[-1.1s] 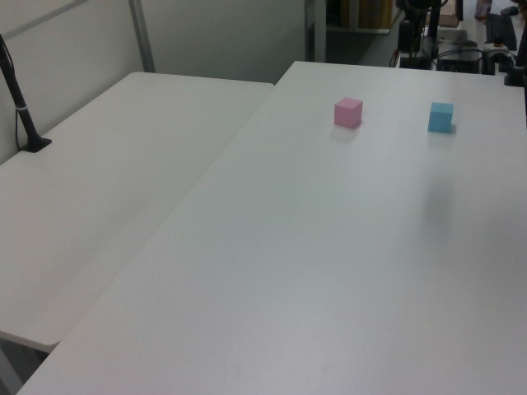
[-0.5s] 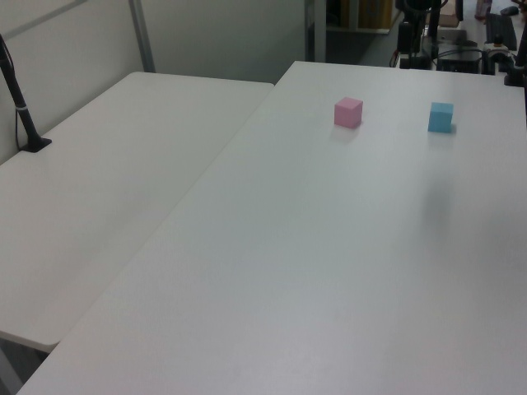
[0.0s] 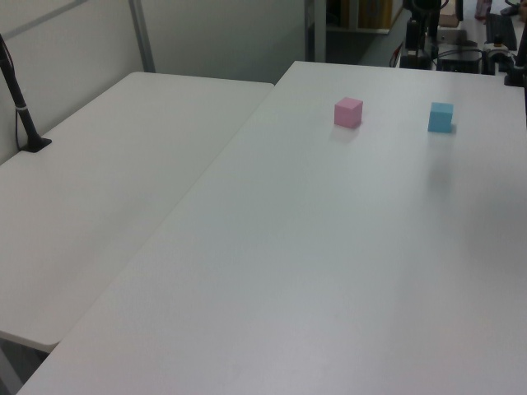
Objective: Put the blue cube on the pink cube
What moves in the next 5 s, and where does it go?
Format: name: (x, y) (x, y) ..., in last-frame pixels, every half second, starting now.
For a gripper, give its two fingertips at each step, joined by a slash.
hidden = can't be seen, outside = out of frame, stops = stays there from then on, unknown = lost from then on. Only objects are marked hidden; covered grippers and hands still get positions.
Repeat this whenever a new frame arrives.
blue cube: (441, 118) (441, 118) (441, 118) (441, 118) (437, 113) (409, 76) (374, 76) (346, 90) (352, 94) (352, 94) (356, 90)
gripper: (420, 49)/(413, 64) (429, 72)/(424, 88) (436, 94)/(434, 111) (435, 109)/(434, 127) (435, 112)/(435, 123) (405, 71)/(402, 79) (355, 68)/(348, 77) (346, 84)/(337, 93) (352, 90)/(343, 96) (352, 91)/(343, 97) (356, 88)/(347, 93)

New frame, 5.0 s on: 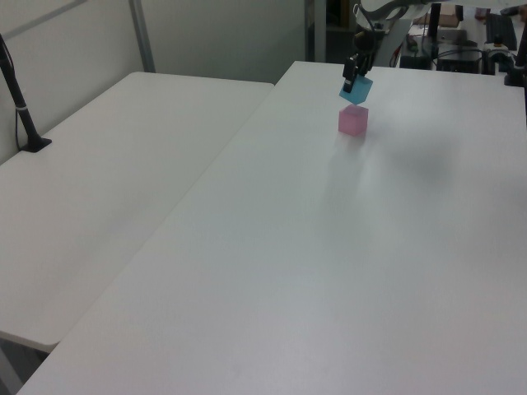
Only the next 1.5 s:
blue cube: (356, 90) (357, 98) (355, 102) (355, 102)
gripper: (356, 88)/(347, 92) (358, 96)/(349, 100) (362, 94)/(347, 102) (368, 65)/(354, 75)

